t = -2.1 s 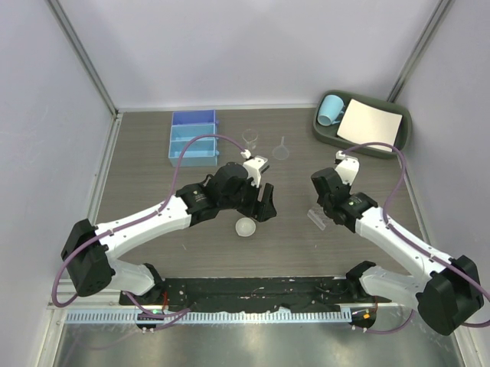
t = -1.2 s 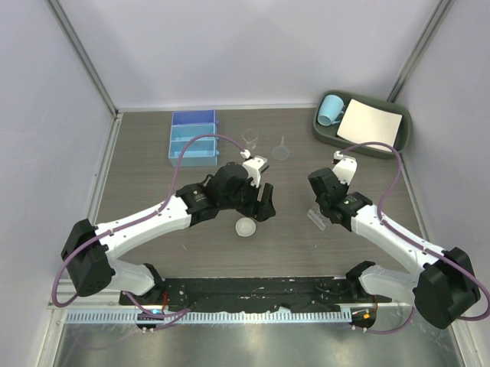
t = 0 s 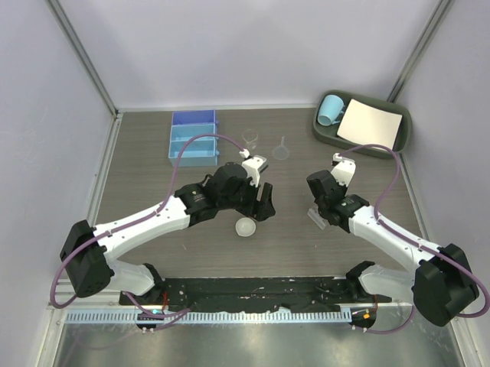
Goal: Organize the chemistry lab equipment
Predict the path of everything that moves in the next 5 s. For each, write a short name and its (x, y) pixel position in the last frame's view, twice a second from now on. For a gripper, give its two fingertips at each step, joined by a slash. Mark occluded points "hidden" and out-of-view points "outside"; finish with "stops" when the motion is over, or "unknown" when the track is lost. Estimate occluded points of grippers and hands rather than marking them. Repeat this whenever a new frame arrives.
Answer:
clear test tube rack with blue-capped tubes: (329, 208) (329, 208) (329, 208) (329, 208) (329, 208) (329, 208) (332, 208) (339, 209) (350, 213) (354, 214) (354, 214)
robot's left gripper: (258, 203)/(275, 212) (258, 203)/(275, 212) (258, 203)/(275, 212) (258, 203)/(275, 212) (256, 203)/(273, 211) (244, 210)/(266, 220) (236, 210)/(257, 221) (235, 212)/(256, 223) (235, 214)/(257, 223) (215, 178)/(241, 176) (197, 150)/(217, 133)
robot's right gripper: (327, 194)/(329, 194) (326, 193)/(331, 195) (327, 195)/(332, 197) (329, 194)/(335, 195) (315, 192)/(322, 193) (293, 206)/(303, 206) (291, 206)/(306, 207) (306, 211)/(322, 213) (325, 212)/(342, 219) (319, 198)/(337, 204) (315, 190)/(333, 196)

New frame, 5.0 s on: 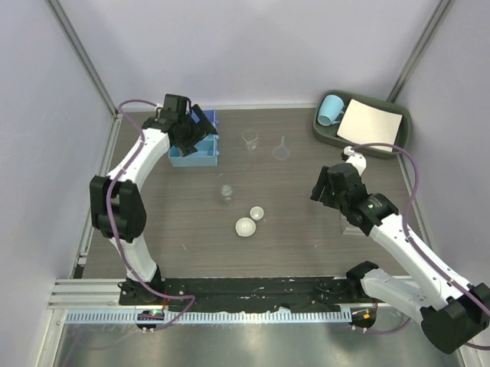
blue three-compartment organizer: (194, 138) (194, 138) (194, 139) (195, 141) (198, 149) (193, 162) (191, 169) stops
robot's left gripper: (197, 149)/(216, 133) (193, 149)/(205, 129) (196, 146)/(205, 131) (199, 151)/(202, 146) (191, 158)/(194, 155) (185, 174)/(188, 172) (185, 178)/(187, 176) stops
robot's right gripper: (314, 191)/(333, 196) (310, 196)/(328, 199) (307, 200)/(326, 203) (305, 202)/(323, 205) (302, 204)/(320, 206) (265, 195)/(286, 191) (228, 196)/(247, 187) (216, 193)/(234, 183) (222, 200)/(239, 190) (223, 200)/(238, 191) (225, 200)/(236, 193)

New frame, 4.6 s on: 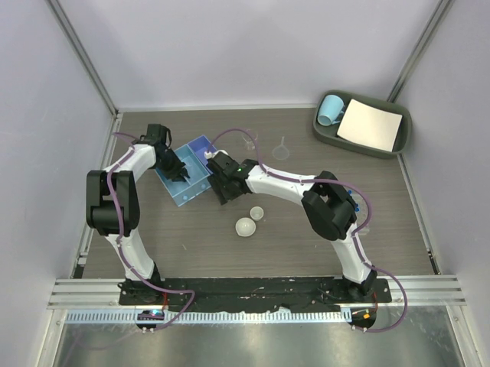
blue three-compartment organizer: (191, 171) (191, 171) (201, 176) (212, 182) (208, 185) (205, 186) (203, 186) stops
robot's left gripper: (186, 180)/(189, 177) (187, 180)/(189, 177) (196, 182)/(199, 180) (206, 189)/(209, 187) (197, 192)/(198, 192) (194, 190)/(195, 190) (192, 190)/(195, 190) (188, 187)/(197, 188) (183, 166)/(197, 167) (165, 157)/(182, 156) (161, 160)/(178, 157)
robot's right gripper: (224, 200)/(237, 192) (225, 200)/(236, 193) (231, 189)/(244, 182) (231, 178)/(244, 170) (232, 183)/(243, 173) (230, 194)/(239, 183) (223, 196)/(231, 186) (221, 195)/(228, 185) (218, 195)/(226, 185) (212, 192)/(220, 181) (219, 200)/(227, 189)

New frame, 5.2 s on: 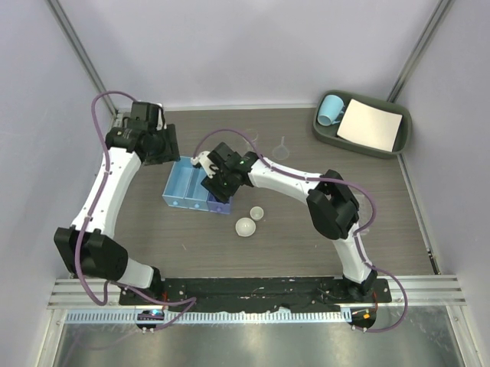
clear glass beaker: (250, 139) (250, 139) (250, 139) (250, 139) hidden (250, 139) (251, 139) (250, 140) (245, 144) (238, 149) (232, 161)
robot's left gripper: (162, 161)/(179, 158) (167, 171)/(183, 168) (171, 176)/(187, 173) (171, 176)/(187, 173) (173, 185)/(189, 182) (177, 183)/(192, 180) stops
robot's right gripper: (219, 200)/(227, 190) (221, 202)/(229, 192) (221, 203)/(231, 190) (215, 195)/(228, 178) (222, 140)/(246, 128) (257, 128)/(279, 129) (252, 131)/(271, 132) (257, 136)/(261, 136) (258, 137)/(259, 137) (237, 133)/(238, 133) (239, 153)/(239, 153)

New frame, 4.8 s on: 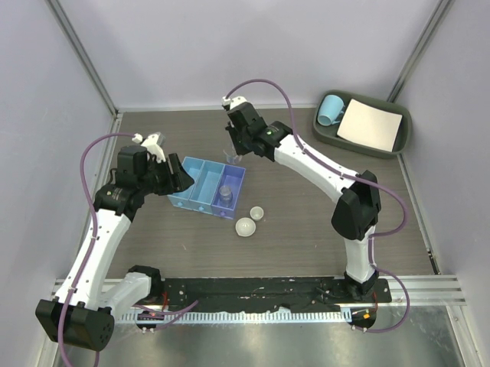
clear glass beaker: (233, 154) (231, 174) (231, 179) stops
robot's right gripper: (238, 146)/(239, 146) (237, 168)/(238, 168) (236, 172)/(236, 172) (235, 175)/(236, 175) (233, 175)/(242, 172) (243, 164)/(256, 160) (270, 194)/(286, 190) (282, 162)/(297, 163) (275, 138)/(290, 140) (281, 136)/(285, 136) (282, 134)/(284, 135)

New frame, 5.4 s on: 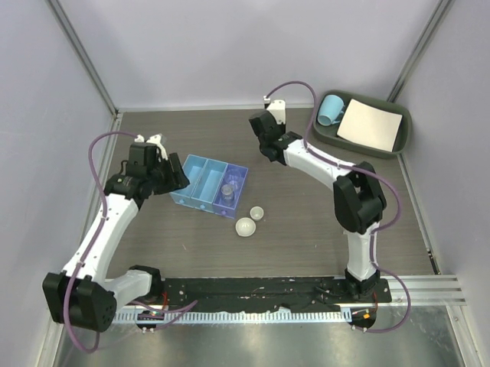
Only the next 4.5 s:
blue three-compartment organizer: (210, 187) (210, 187) (210, 187) (214, 187) (229, 190) (245, 193) (253, 194) stops
small glass bottle: (227, 193) (227, 193) (227, 193) (227, 193) hidden hidden hidden (272, 203) stops
clear glass beaker: (234, 180) (234, 180) (234, 180) (234, 180) hidden hidden hidden (279, 190) (279, 190) hidden
clear plastic funnel: hidden (255, 153) (257, 166) (262, 176) hidden hidden hidden hidden hidden hidden
white evaporating dish: (245, 227) (245, 227) (245, 227) (246, 228) (251, 230) (256, 232) stops
small white crucible: (256, 213) (256, 213) (256, 213) (259, 214) (269, 217) (279, 219) (285, 220) stops
robot's left gripper: (173, 185)/(188, 181) (155, 169)/(170, 162) (159, 174)/(172, 168) (169, 180)/(181, 175) (188, 189)/(199, 185) (204, 186)/(215, 183) (206, 186)/(219, 183) (192, 160)/(207, 157) (187, 181)/(202, 177) (186, 194)/(202, 192)
robot's right gripper: (276, 138)/(277, 138) (260, 131)/(262, 131) (264, 155)/(266, 155) (266, 164)/(268, 163) (263, 166)/(266, 165) (259, 170)/(261, 169) (256, 163)/(258, 163) (254, 164)/(256, 164) (256, 164)/(258, 163) (254, 170)/(259, 170)

